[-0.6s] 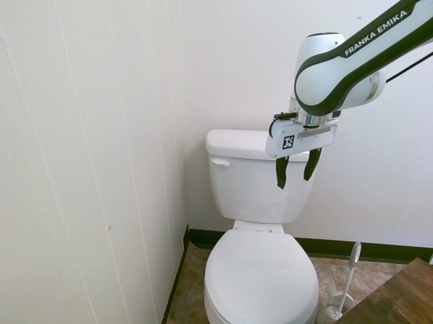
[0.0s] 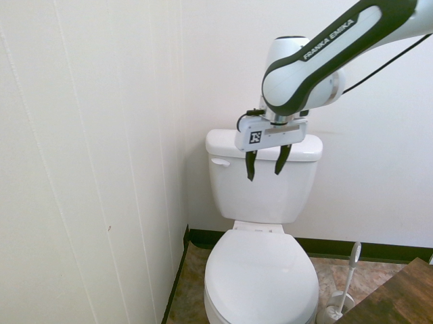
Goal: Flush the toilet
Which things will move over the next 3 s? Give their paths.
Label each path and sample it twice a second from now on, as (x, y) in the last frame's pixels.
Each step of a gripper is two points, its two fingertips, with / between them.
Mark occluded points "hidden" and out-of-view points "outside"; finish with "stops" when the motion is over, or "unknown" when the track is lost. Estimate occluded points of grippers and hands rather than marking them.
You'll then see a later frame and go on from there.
robot gripper: (251, 180)/(277, 174) (235, 173)/(256, 169) (219, 166)/(236, 164) (207, 159)/(220, 159) (214, 157)/(218, 156) (215, 160)/(217, 160) (217, 164)/(219, 164)

